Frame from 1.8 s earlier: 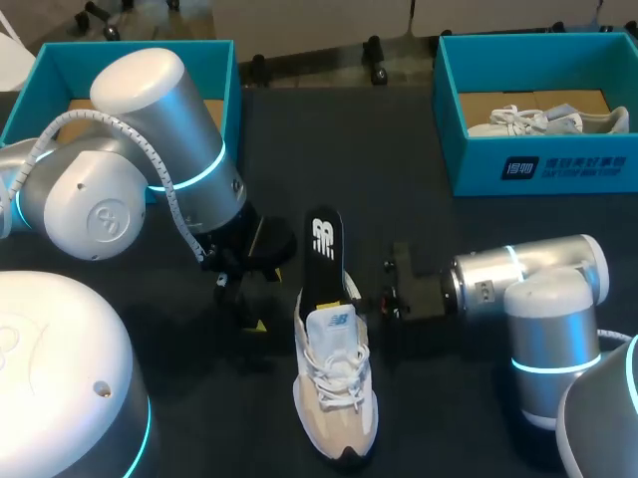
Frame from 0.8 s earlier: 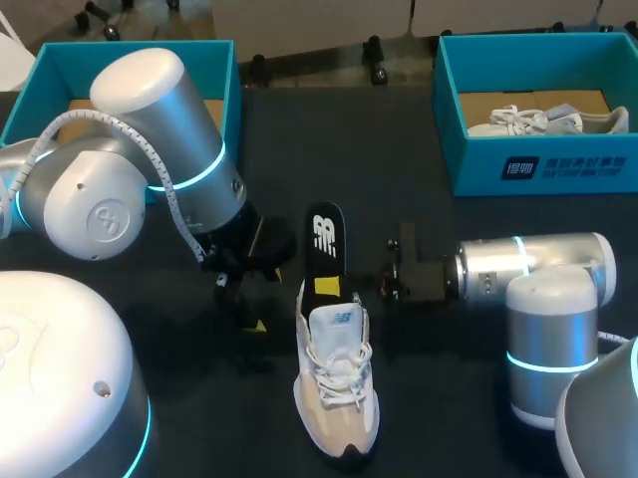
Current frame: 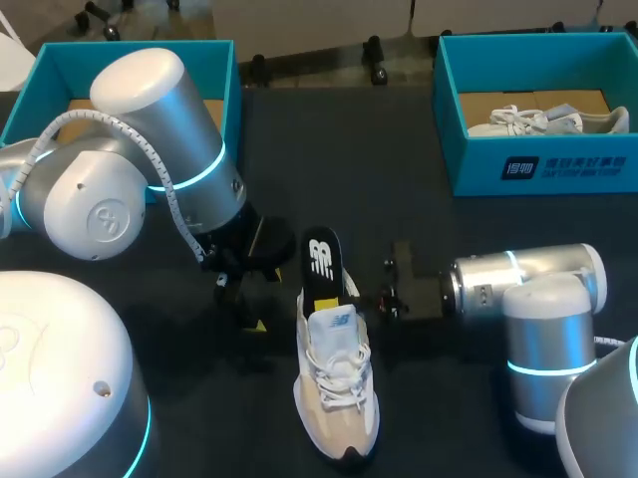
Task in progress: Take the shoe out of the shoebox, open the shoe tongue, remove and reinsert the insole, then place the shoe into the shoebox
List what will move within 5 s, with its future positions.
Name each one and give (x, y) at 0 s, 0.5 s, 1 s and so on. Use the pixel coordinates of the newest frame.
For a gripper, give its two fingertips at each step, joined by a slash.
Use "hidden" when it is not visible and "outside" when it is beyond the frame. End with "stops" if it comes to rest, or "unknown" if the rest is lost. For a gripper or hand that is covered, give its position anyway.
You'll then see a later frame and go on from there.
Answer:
black insole with white logo: (329, 325) (327, 327) (329, 334) (330, 342) (332, 347) (333, 347) (334, 349) (335, 355) (335, 359) stops
robot's right gripper: (315, 310)/(316, 310) (310, 312)/(311, 309) (312, 290)/(313, 288) (317, 303)/(317, 302) (311, 315)/(312, 314) (309, 297)/(312, 293) (316, 296)/(316, 295) (311, 313)/(311, 312) (308, 297)/(312, 294) (315, 298)/(316, 298) (306, 306)/(309, 304)

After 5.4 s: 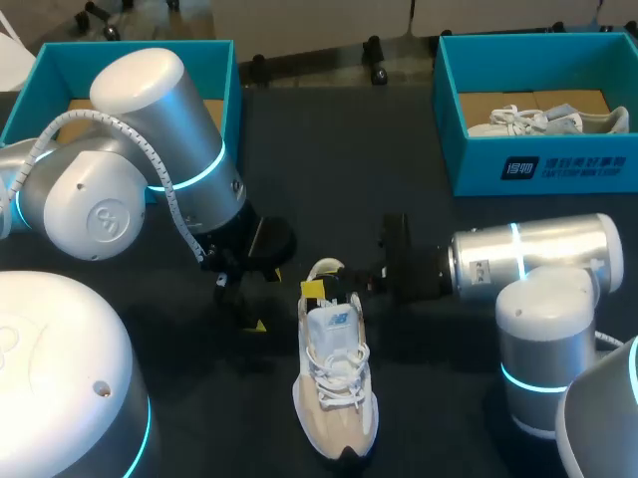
robot's left gripper: (273, 283)/(261, 328) (273, 283)/(261, 328) (273, 283)/(261, 328) (273, 283)/(261, 328) (257, 249)/(239, 290) (227, 212)/(199, 252) (199, 178)/(169, 216) (180, 152)/(150, 189) (180, 150)/(149, 187) (172, 143)/(142, 178) (173, 142)/(143, 177)
robot's right gripper: (303, 291)/(315, 283) (309, 281)/(325, 273) (336, 281)/(358, 277) (369, 245)/(397, 257) (374, 232)/(410, 248) (348, 228)/(392, 236) (326, 220)/(369, 222) (330, 248)/(335, 248) (328, 255)/(328, 255) (322, 279)/(322, 279) (318, 300)/(318, 300)

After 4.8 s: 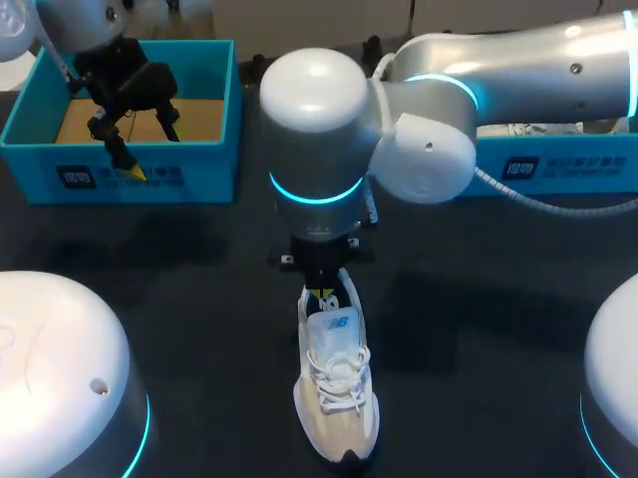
robot's right gripper: (321, 294)/(321, 294) (315, 313)/(315, 313) (324, 313)/(324, 313) (345, 310)/(345, 310) (339, 319)/(339, 319) (335, 328)/(335, 328) (334, 329)/(334, 329) (335, 335)/(336, 335) (327, 328)/(344, 326) (308, 331)/(358, 327) (301, 337)/(358, 332)

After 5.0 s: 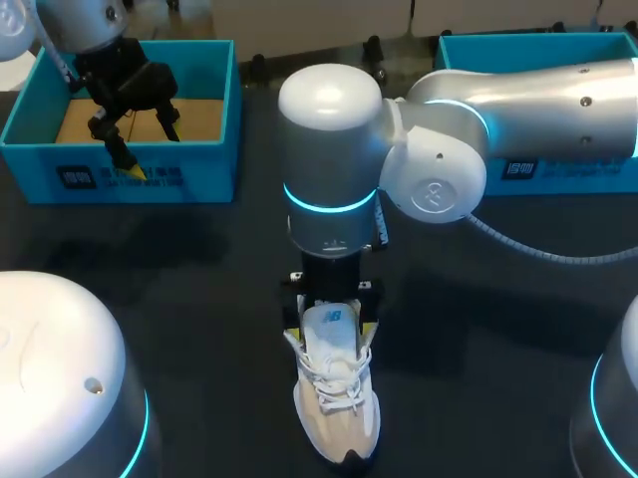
robot's right gripper: (301, 337)/(358, 332) (294, 349)/(354, 347) (305, 341)/(348, 338) (329, 336)/(340, 335) (327, 332)/(339, 330) (330, 328)/(343, 327) (322, 315)/(342, 310) (314, 304)/(356, 274) (325, 298)/(346, 253) (333, 287)/(331, 241) (330, 285)/(325, 239)

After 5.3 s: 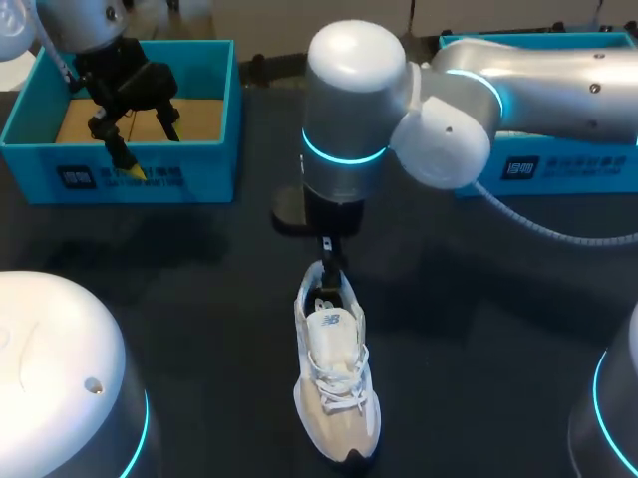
white and beige sneaker: (337, 364) (336, 363) (334, 361) (331, 343) (381, 291) (417, 250) (442, 219) (497, 152) (534, 106) (558, 75) (568, 49)
black insole with white logo: (336, 361) (335, 361) (333, 359) (331, 343) (380, 293) (416, 252) (419, 248) hidden hidden hidden hidden
robot's left gripper: (173, 142)/(143, 177) (173, 142)/(143, 177) (173, 142)/(143, 177) (173, 142)/(143, 177) (173, 142)/(143, 177) (172, 143)/(142, 178) (144, 123)/(137, 156) (100, 105)/(117, 130) (88, 105)/(125, 120) (51, 100)/(102, 102) (30, 99)/(82, 100)
robot's right gripper: (329, 288)/(324, 244) (328, 288)/(326, 260) (321, 288)/(321, 272) (329, 276)/(329, 271) (382, 219)/(381, 213) (414, 181)/(413, 175) (449, 150)/(449, 144) (498, 75)/(497, 69) (503, 68)/(502, 62) (533, 19)/(532, 13) outside

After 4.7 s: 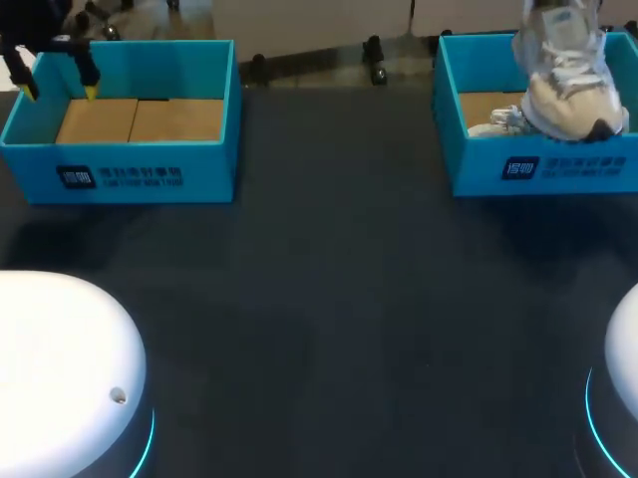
white and beige sneaker: (568, 62) (568, 41) (576, 33) (578, 25) (564, 15) (544, 6) (538, 0) (541, 18) (544, 35) (545, 46) (545, 53)
robot's right gripper: (546, 3)/outside outside outside outside outside outside outside outside (619, 21)/(625, 19) (620, 30)/(626, 28) (619, 46)/(624, 44)

